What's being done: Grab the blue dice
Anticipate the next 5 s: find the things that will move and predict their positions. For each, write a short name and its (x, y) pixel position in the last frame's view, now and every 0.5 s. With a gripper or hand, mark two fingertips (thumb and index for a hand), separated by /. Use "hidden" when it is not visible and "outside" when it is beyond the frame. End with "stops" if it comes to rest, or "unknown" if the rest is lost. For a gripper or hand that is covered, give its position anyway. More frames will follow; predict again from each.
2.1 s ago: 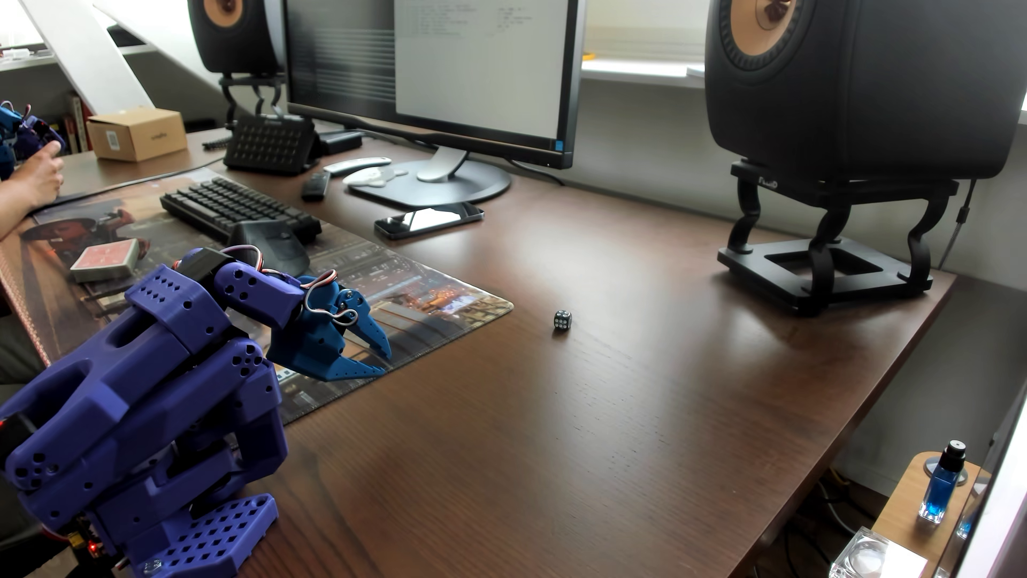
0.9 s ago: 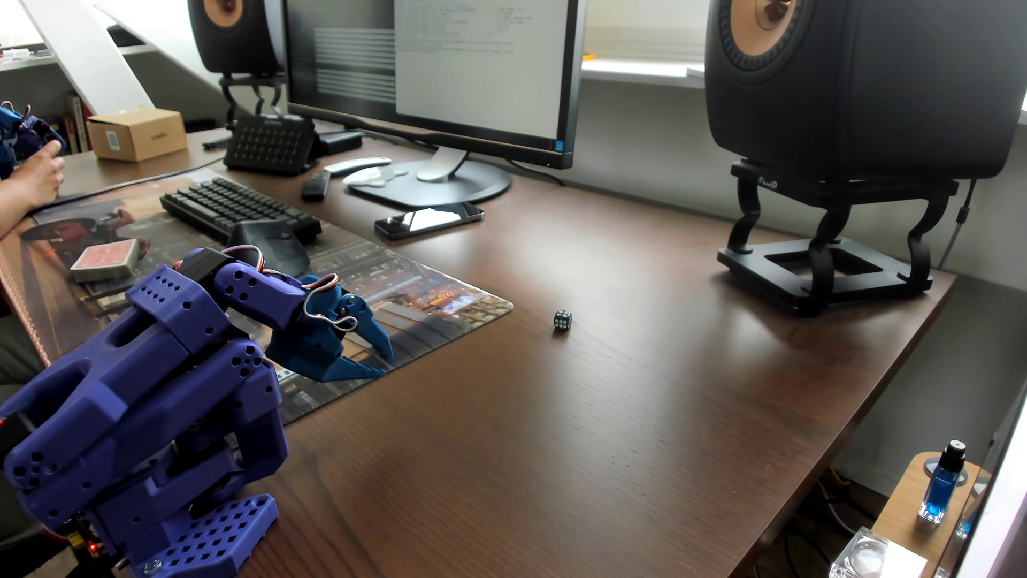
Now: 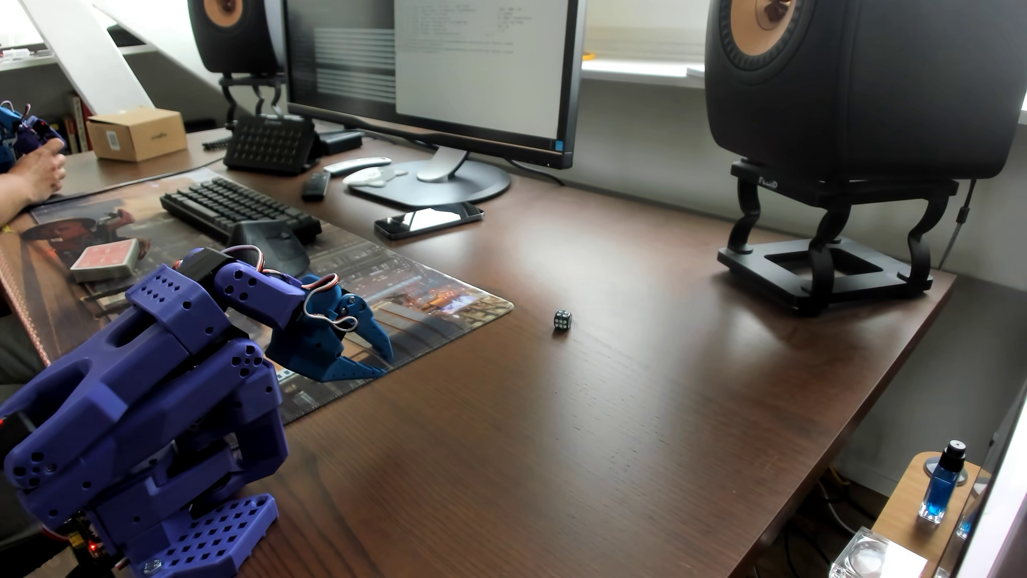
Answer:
blue robot gripper: (385, 374)/(391, 361) (382, 252)/(383, 236) (411, 117)/(408, 93) (441, 197)/(441, 179) (471, 276)/(475, 264) (489, 296)/(493, 283) (507, 298)/(512, 283) (530, 296)/(537, 281) (533, 294)/(542, 281) (539, 303)/(548, 283) (547, 313)/(556, 286)
human hand: (59, 141)/(64, 156) (19, 66)/(32, 85) (96, 48)/(108, 58) (117, 72)/(125, 82) (137, 95)/(143, 106) (153, 100)/(157, 113) (161, 100)/(163, 113) (159, 97)/(158, 111) (172, 104)/(171, 117) (178, 111)/(178, 124) (181, 116)/(182, 130)

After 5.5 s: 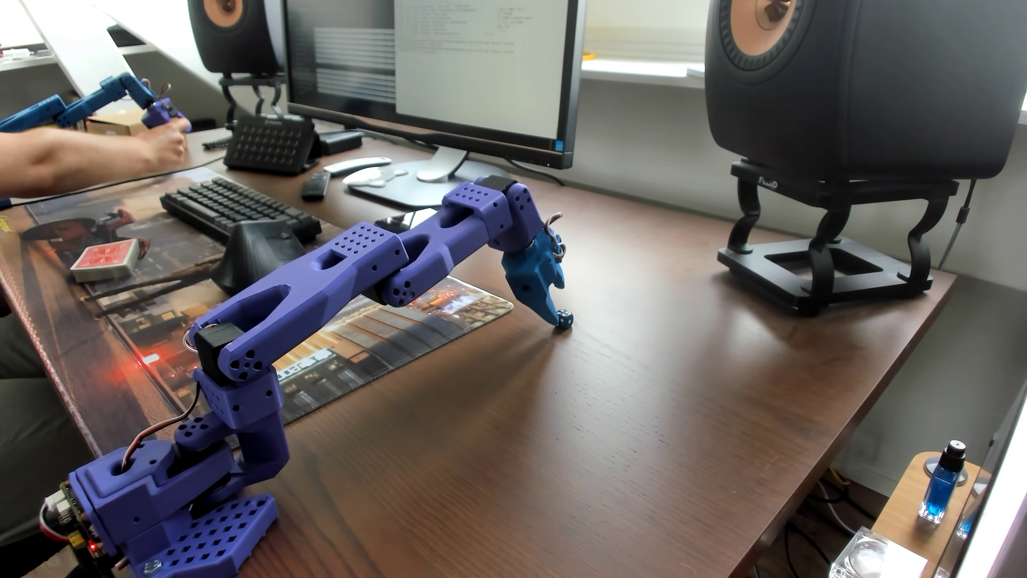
dark blue dice with white pips: (563, 320) (563, 322) (562, 324) (555, 326) (544, 325) (538, 324) (538, 326) (538, 329) (538, 331) (538, 331) (551, 208)
blue robot gripper: (555, 324)/(563, 289) (570, 333)/(576, 298) (571, 339)/(575, 309) (566, 338)/(569, 317) (553, 335)/(556, 315) (546, 334)/(549, 315) (534, 340)/(541, 323) (544, 329)/(549, 310) (542, 340)/(546, 321) (542, 340)/(546, 321) (555, 222)/(563, 201)
human hand: (185, 122)/(186, 136) (189, 127)/(188, 141) (188, 128)/(187, 141) (186, 127)/(185, 139) (180, 122)/(184, 135) (178, 127)/(181, 138) (175, 128)/(180, 140) (178, 119)/(185, 132) (178, 128)/(183, 141) (178, 130)/(183, 141) (132, 60)/(141, 76)

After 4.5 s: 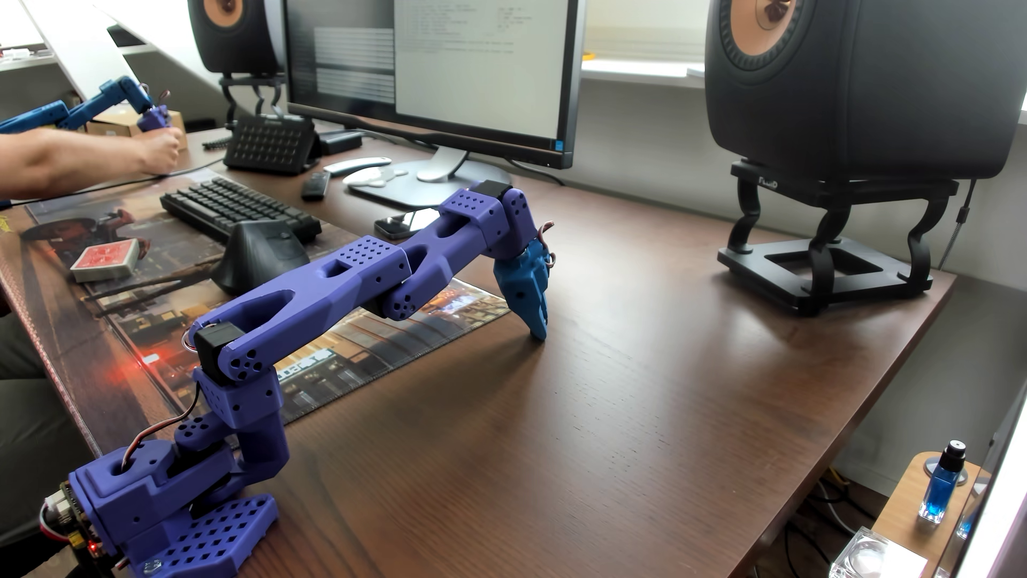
dark blue dice with white pips: (538, 331) (551, 208) (558, 135) hidden (357, 135) (435, 266) (445, 280) (437, 301) (440, 318) (436, 288) (434, 284)
blue robot gripper: (542, 340)/(546, 321) (555, 222)/(563, 201) (527, 91)/(532, 77) (414, 29)/(412, 14) (372, 152)/(374, 121) (447, 281)/(450, 256) (458, 294)/(460, 269) (449, 293)/(452, 254) (456, 295)/(459, 239) (451, 304)/(455, 250) (439, 326)/(444, 286)
human hand: (178, 130)/(183, 141) (132, 60)/(141, 76) (74, 11)/(88, 26) (27, 0)/(47, 10) outside (69, 98)/(83, 114) (73, 105)/(85, 121) (74, 104)/(86, 123) (74, 101)/(87, 124) (71, 105)/(85, 126) (65, 115)/(79, 133)

